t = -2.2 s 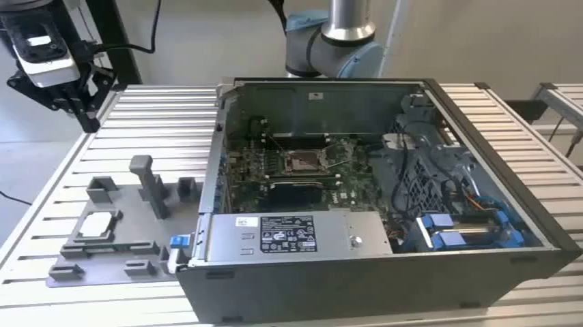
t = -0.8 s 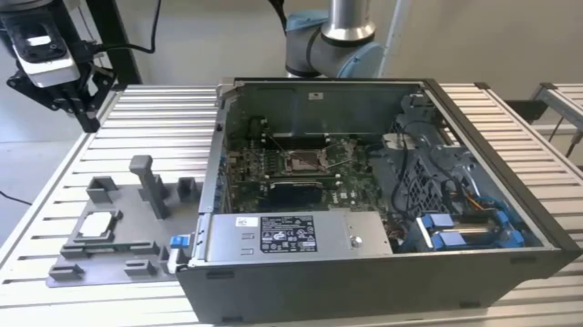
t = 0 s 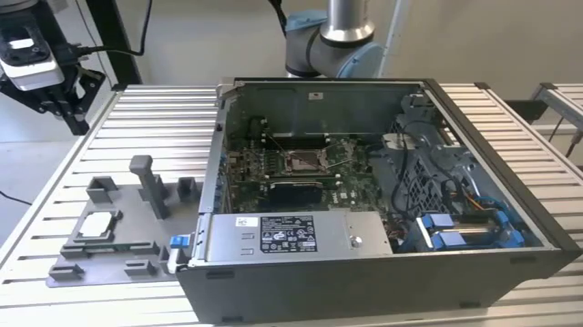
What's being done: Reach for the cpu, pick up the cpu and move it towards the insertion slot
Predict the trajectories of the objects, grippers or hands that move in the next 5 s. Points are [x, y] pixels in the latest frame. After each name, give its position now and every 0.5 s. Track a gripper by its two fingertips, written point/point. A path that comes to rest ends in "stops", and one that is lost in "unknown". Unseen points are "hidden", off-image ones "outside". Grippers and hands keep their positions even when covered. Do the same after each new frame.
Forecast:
gripper: [78, 129]/[78, 129] [69, 132]/[69, 132] [65, 134]/[65, 134] [92, 127]/[27, 127] [92, 127]/[27, 127] [92, 127]/[26, 127] [91, 127]/[26, 128] [92, 129]/[27, 129] [93, 134]/[29, 134] [94, 140]/[30, 141] [95, 147]/[32, 147]

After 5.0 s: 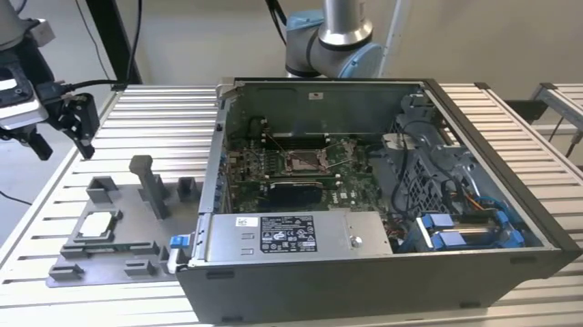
gripper: [95, 147]/[32, 147] [96, 150]/[33, 151] [97, 155]/[35, 156] [98, 160]/[36, 161] [98, 165]/[36, 166] [100, 169]/[39, 170] [102, 174]/[42, 174] [104, 178]/[45, 178] [106, 182]/[49, 182] [108, 186]/[51, 186] [110, 189]/[54, 189]

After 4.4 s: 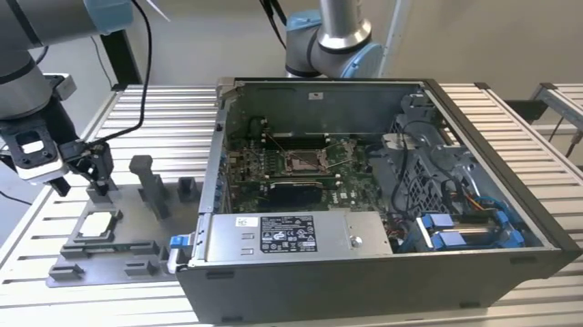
gripper: [108, 185]/[51, 185] [110, 189]/[53, 189] [111, 193]/[56, 193] [113, 197]/[58, 197] [115, 201]/[61, 201] [115, 205]/[62, 206] [116, 209]/[62, 209] [115, 211]/[62, 211] [115, 213]/[62, 214] stops

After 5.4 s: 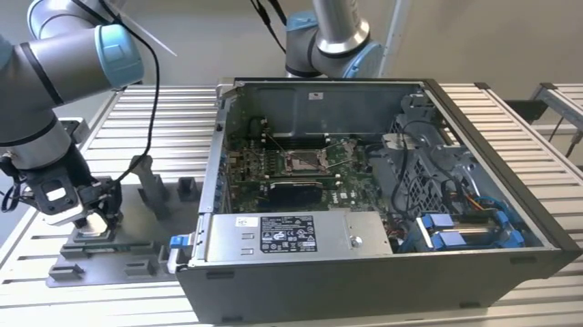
silver square CPU chip: [96, 223] [95, 223] [89, 216] [82, 209] [79, 205] [76, 201] [73, 198] [72, 197] [68, 193] [65, 188] [60, 182]
gripper: [93, 220]/[93, 220] [93, 220]/[93, 220] [89, 214]/[89, 214] [83, 206]/[83, 206] [78, 198]/[78, 198] [76, 195]/[76, 195] [76, 195]/[76, 195] [74, 192]/[74, 192] [72, 189]/[72, 189] [68, 184]/[68, 184] [65, 178]/[65, 178]

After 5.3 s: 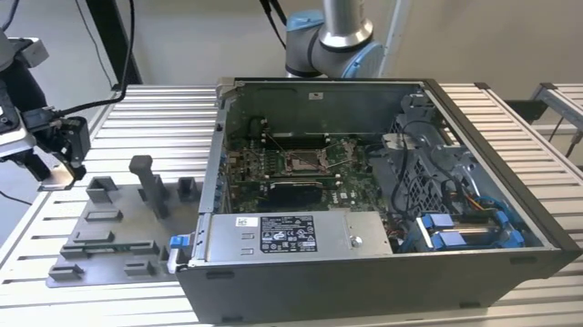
silver square CPU chip: [57, 178] [53, 173] [48, 168] [44, 163] [41, 158] [35, 150] [28, 142] [21, 133] [16, 127] [12, 120] [7, 114]
gripper: [62, 174]/[62, 174] [59, 169]/[59, 169] [55, 164]/[55, 164] [52, 159]/[52, 159] [49, 154]/[49, 154] [43, 146]/[43, 146] [37, 138]/[37, 138] [32, 129]/[32, 129] [27, 123]/[27, 123] [22, 115]/[22, 115] [19, 111]/[19, 111]

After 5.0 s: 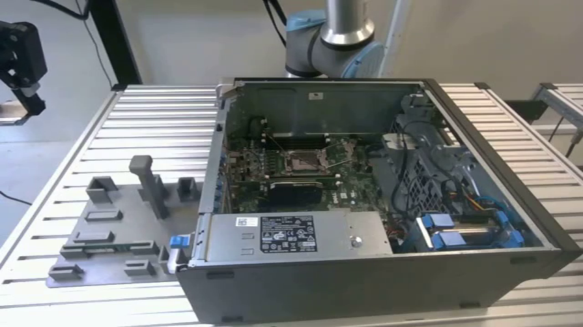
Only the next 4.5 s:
silver square CPU chip: [7, 114] [4, 108] [3, 106] [3, 106] [10, 105] [20, 105] [31, 105] [41, 105] [56, 105] [72, 104]
gripper: [19, 111]/[19, 111] [15, 105]/[15, 105] [14, 103]/[14, 103] [14, 103]/[14, 103] [21, 103]/[21, 103] [34, 103]/[34, 103] [46, 103]/[46, 103] [58, 104]/[58, 104] [70, 104]/[70, 104] [84, 104]/[84, 104]

